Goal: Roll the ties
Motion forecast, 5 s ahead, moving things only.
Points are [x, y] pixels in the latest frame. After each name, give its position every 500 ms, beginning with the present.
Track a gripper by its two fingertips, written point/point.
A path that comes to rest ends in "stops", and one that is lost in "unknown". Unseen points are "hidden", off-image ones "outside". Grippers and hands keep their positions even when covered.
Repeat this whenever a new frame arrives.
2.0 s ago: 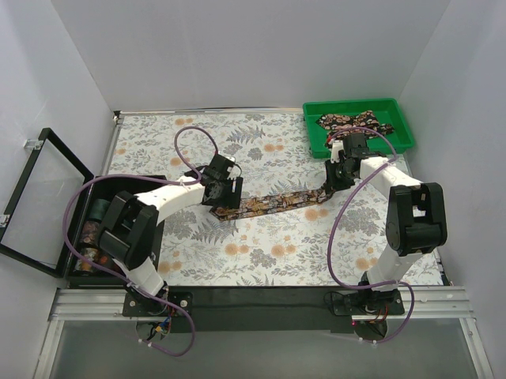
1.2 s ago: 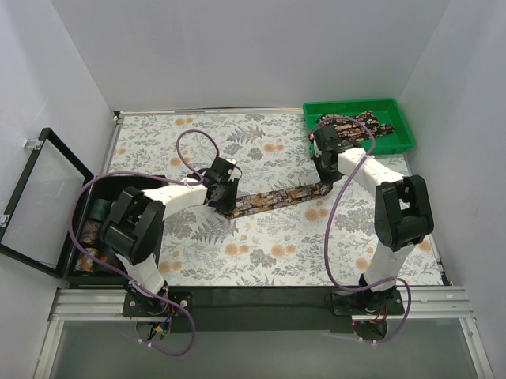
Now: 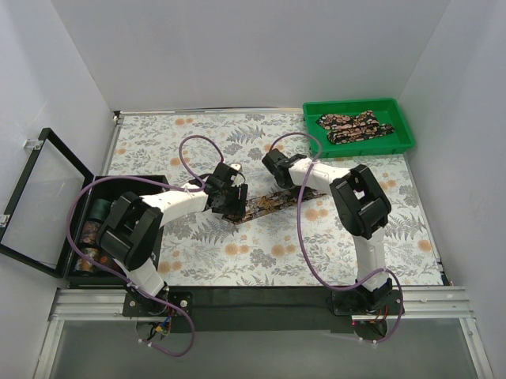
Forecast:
robot's left gripper: [228, 212]/[244, 213] [223, 211]/[242, 213] [241, 186]/[262, 184] [288, 186]/[304, 185] [297, 189]/[303, 189] [296, 191]/[302, 191] [295, 193]/[301, 192] [291, 195]/[303, 195] [249, 191]/[262, 190] [242, 203]/[254, 203] [240, 212]/[253, 212]
robot's right gripper: [308, 195]/[315, 189] [298, 199]/[312, 189] [295, 188]/[317, 176] [317, 176]/[337, 177] [313, 180]/[329, 182] [309, 185]/[322, 187] [306, 188]/[312, 189] [307, 191]/[310, 192] [315, 187]/[320, 186] [314, 183]/[320, 180] [306, 186]/[311, 182]

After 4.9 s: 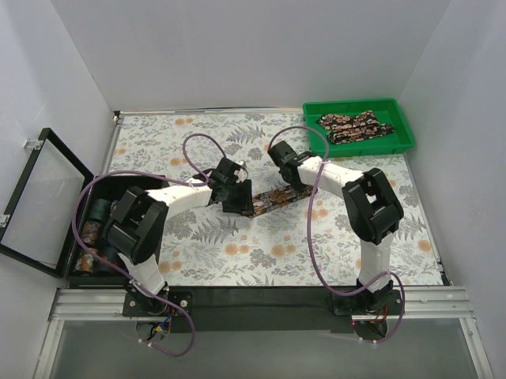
robot's left gripper: [241, 212]/[254, 211] [236, 210]/[249, 209] [237, 206]/[251, 205] [247, 193]/[261, 191] [276, 192]/[288, 189] [277, 194]/[285, 193] [274, 194]/[282, 193] [274, 194]/[281, 193] [263, 198]/[276, 196] [246, 193]/[255, 193] [247, 200]/[251, 199]
robot's right gripper: [307, 185]/[312, 181] [296, 194]/[304, 187] [284, 198]/[299, 187] [276, 189]/[296, 179] [302, 181]/[321, 181] [294, 185]/[308, 186] [292, 188]/[301, 189] [287, 187]/[294, 189] stops

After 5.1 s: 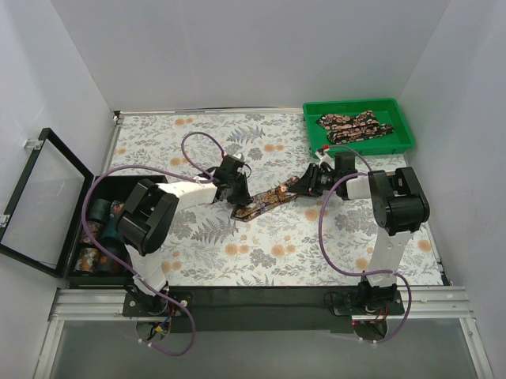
robot's left gripper: [247, 202]/[251, 201] [242, 208]/[249, 207] [235, 209]/[245, 209] [233, 213]/[243, 212] [232, 210]/[243, 210] [229, 209]/[244, 208] [224, 198]/[248, 199] [255, 181]/[280, 194] [267, 177]/[288, 195] [272, 183]/[284, 195] [272, 185]/[285, 197]
robot's right gripper: [289, 189]/[293, 191] [290, 191]/[293, 192] [295, 182]/[300, 182] [291, 180]/[298, 177] [278, 189]/[283, 184] [269, 200]/[280, 189] [263, 199]/[280, 185] [306, 184]/[332, 183] [313, 189]/[336, 192] [311, 191]/[333, 194] [309, 191]/[330, 194]

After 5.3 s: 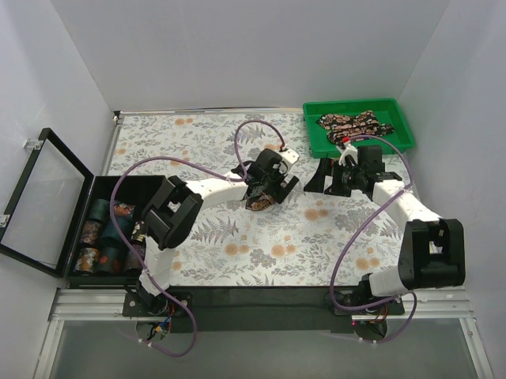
robot's left gripper: [266, 177]/[286, 194] [260, 179]/[280, 198] [260, 184]/[278, 204] [260, 189]/[274, 203] [261, 193]/[275, 208] [246, 188]/[270, 198] [248, 192]/[272, 189] [250, 198]/[270, 194] [249, 198]/[269, 194] [247, 202]/[263, 199] [251, 196]/[260, 195]
robot's right gripper: [304, 188]/[323, 192] [298, 180]/[316, 182] [298, 180]/[315, 181] [297, 180]/[315, 181] [297, 181]/[314, 181] [293, 184]/[308, 185] [278, 179]/[290, 177] [272, 189]/[282, 187] [270, 195]/[282, 195] [275, 190]/[287, 191] [271, 189]/[282, 191]

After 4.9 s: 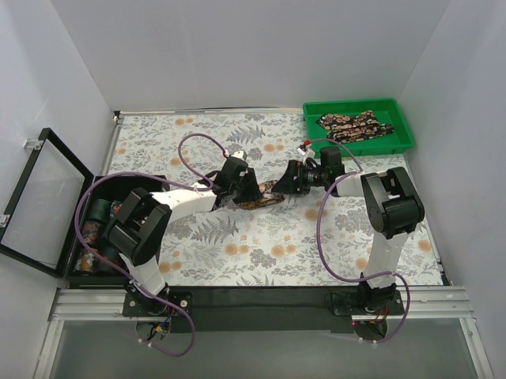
brown floral tie: [261, 196] [262, 196] [262, 196] [265, 195] [280, 190] [294, 187] [293, 188] [287, 193] [288, 195] [290, 193] [291, 191]
robot's left gripper: [251, 196]/[261, 194] [252, 197]/[261, 195] [255, 198]/[263, 195] [244, 191]/[256, 188] [242, 199]/[252, 197] [238, 200]/[248, 199] [223, 199]/[235, 198] [219, 195]/[235, 194] [217, 192]/[235, 190] [224, 191]/[244, 186] [261, 203]/[276, 199]
robot's right gripper: [272, 189]/[283, 191] [268, 191]/[277, 192] [268, 191]/[272, 192] [272, 191]/[275, 191] [287, 184]/[292, 182] [302, 180]/[307, 176] [295, 187]/[298, 182] [289, 196]/[295, 186] [276, 203]/[289, 188] [274, 186]/[294, 173] [300, 181]/[315, 179]

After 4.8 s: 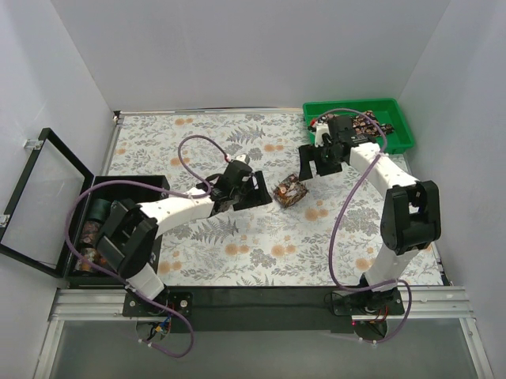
brown floral tie: [290, 191] [292, 190] [286, 191] [280, 191] [272, 192] [267, 193] [269, 193] [273, 195] [275, 196] [271, 193] [244, 179]
robot's left gripper: [252, 203]/[270, 199] [269, 202]/[282, 198] [268, 203]/[279, 200] [256, 198]/[268, 196] [234, 189]/[255, 188] [233, 191]/[263, 192] [262, 185]/[292, 190] [260, 185]/[285, 193] [258, 187]/[279, 195] [260, 192]/[265, 195] [226, 166]/[235, 166]
robot's right gripper: [299, 179]/[318, 175] [296, 183]/[308, 183] [292, 192]/[300, 194] [278, 198]/[286, 200] [265, 196]/[274, 201] [280, 198]/[293, 206] [318, 196]/[340, 204] [325, 209]/[348, 218] [325, 209]/[347, 218] [325, 209]/[346, 218] [322, 210]/[343, 219]

